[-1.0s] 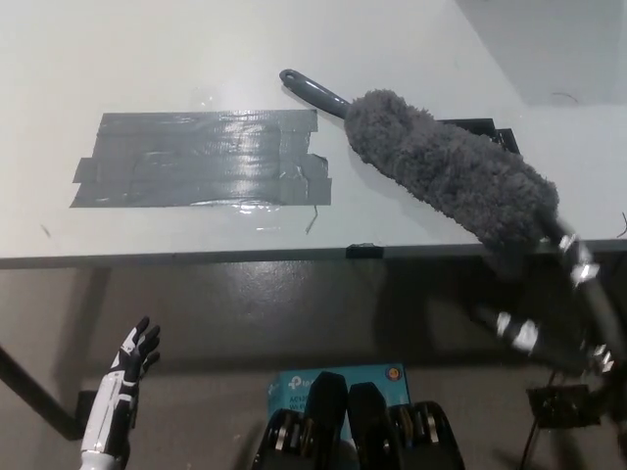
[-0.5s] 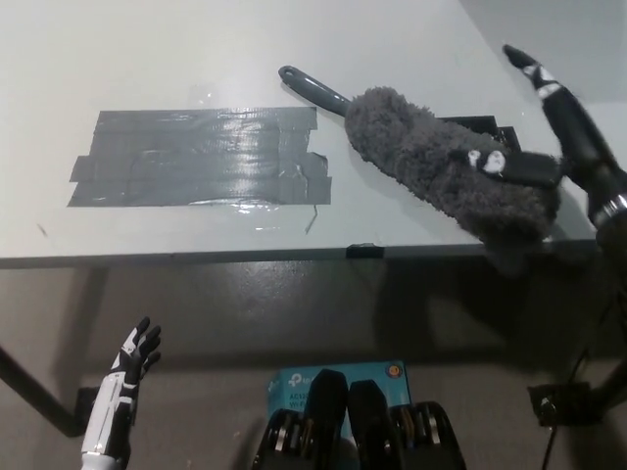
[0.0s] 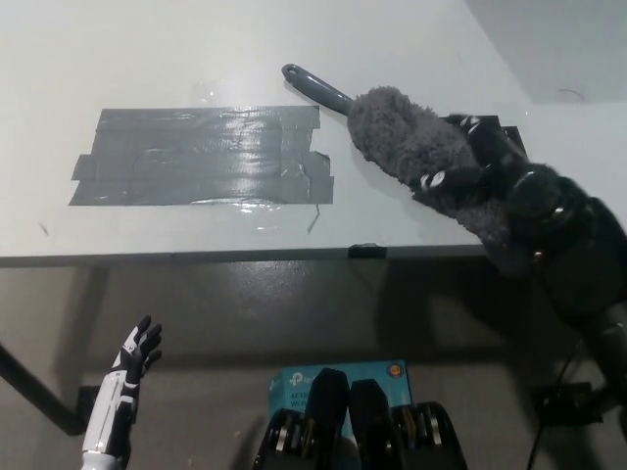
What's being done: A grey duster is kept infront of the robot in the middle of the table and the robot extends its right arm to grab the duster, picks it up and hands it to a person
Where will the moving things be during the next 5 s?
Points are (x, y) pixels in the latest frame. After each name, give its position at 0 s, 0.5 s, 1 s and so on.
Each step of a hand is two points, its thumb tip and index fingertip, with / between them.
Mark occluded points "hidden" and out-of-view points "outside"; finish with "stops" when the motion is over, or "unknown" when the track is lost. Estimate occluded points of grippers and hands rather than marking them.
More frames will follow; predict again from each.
grey fluffy duster: (433, 163) (431, 163) (434, 161) (441, 164) (434, 193) (428, 235) (413, 264) (411, 260) (413, 243) (403, 225) (395, 221)
left robot hand: (137, 349)/(149, 316) (138, 344)/(150, 311) (139, 341)/(151, 309) (139, 339)/(151, 306) (140, 338)/(152, 305) (140, 339)/(153, 306) (140, 339)/(153, 306) (140, 339)/(153, 306) (141, 335)/(153, 303) (139, 326)/(151, 293) (138, 325)/(150, 291)
right robot hand: (410, 185)/(444, 119) (400, 201)/(441, 135) (431, 190)/(447, 132) (440, 189)/(463, 137) (429, 220)/(456, 178) (417, 257)/(449, 225) (404, 276)/(431, 258) (402, 264)/(419, 251) (401, 241)/(416, 231) (386, 215)/(404, 208) (383, 207)/(382, 204)
human hand: outside outside outside outside outside outside outside outside outside (398, 88)/(348, 111) (385, 88)/(354, 103)

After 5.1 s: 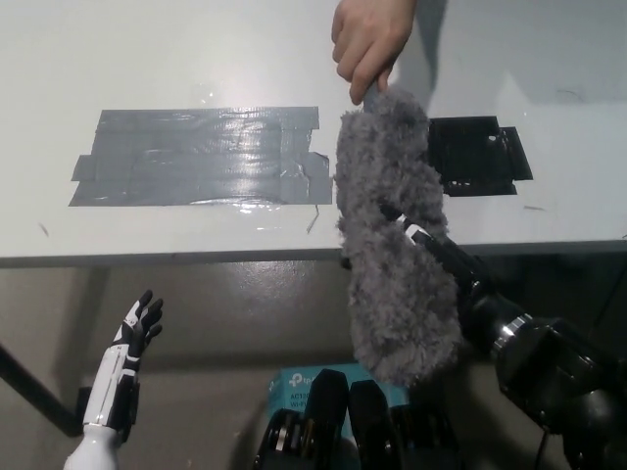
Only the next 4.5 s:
grey fluffy duster: (394, 220) (343, 34) hidden hidden hidden hidden hidden hidden hidden hidden
left robot hand: (138, 325)/(150, 291) (141, 323)/(154, 290) (142, 326)/(155, 293) (142, 334)/(155, 301) (141, 341)/(153, 309) (140, 346)/(152, 314) (139, 353)/(151, 321) (138, 364)/(150, 332) (137, 377)/(149, 346) (138, 377)/(150, 345)
right robot hand: (382, 206)/(377, 204) (361, 197)/(347, 211) (420, 261)/(406, 274) (469, 301)/(454, 312) (472, 300)/(457, 312) (454, 332)/(464, 297) (443, 361)/(470, 288) (441, 372)/(470, 297) (440, 385)/(470, 311) (438, 390)/(469, 313)

